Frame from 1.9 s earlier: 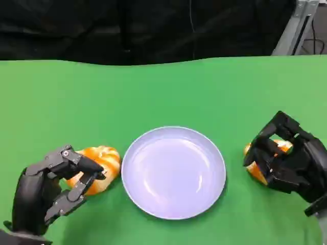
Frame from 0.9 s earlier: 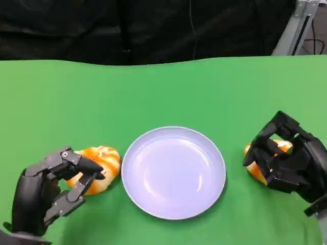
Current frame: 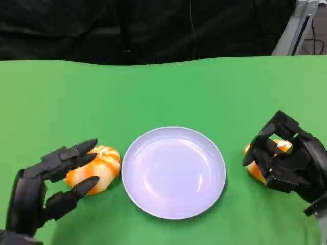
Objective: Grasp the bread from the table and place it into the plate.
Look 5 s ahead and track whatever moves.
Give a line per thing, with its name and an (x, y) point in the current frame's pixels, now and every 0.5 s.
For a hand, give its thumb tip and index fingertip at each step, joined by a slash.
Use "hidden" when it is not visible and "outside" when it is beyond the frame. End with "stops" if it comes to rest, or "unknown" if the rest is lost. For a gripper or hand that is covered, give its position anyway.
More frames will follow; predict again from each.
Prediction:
left robot hand: (99, 178)/(97, 140) (108, 200)/(108, 152) (108, 201)/(107, 152) (111, 193)/(110, 144) (107, 192)/(104, 147) (105, 193)/(102, 148) (102, 193)/(102, 150) (98, 192)/(104, 151) (95, 189)/(104, 152) (95, 188)/(104, 155) (95, 188)/(104, 158)

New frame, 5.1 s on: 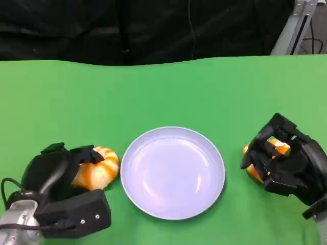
orange-striped ring bread: (92, 168) (93, 165) (91, 157) (96, 149) (106, 143) (125, 138) (142, 143) (157, 152) (170, 164) (174, 167) (180, 178)
left robot hand: (95, 188)/(104, 159) (97, 185)/(103, 155) (95, 179)/(101, 148) (97, 172)/(105, 141) (105, 166)/(115, 136) (122, 162)/(134, 131) (138, 167)/(151, 136) (152, 176)/(166, 145) (163, 186)/(179, 155) (166, 188)/(181, 151) (167, 191)/(177, 141)

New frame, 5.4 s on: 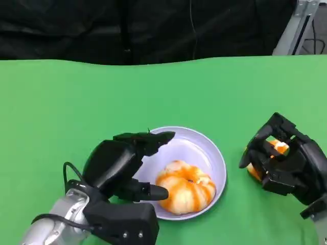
left robot hand: (168, 194)/(175, 134) (162, 183)/(162, 117) (143, 179)/(136, 114) (124, 176)/(110, 110) (114, 183)/(98, 120) (108, 188)/(92, 127) (105, 184)/(89, 126) (101, 174)/(86, 126) (94, 177)/(98, 155) (89, 179)/(104, 173) (89, 178)/(103, 175)

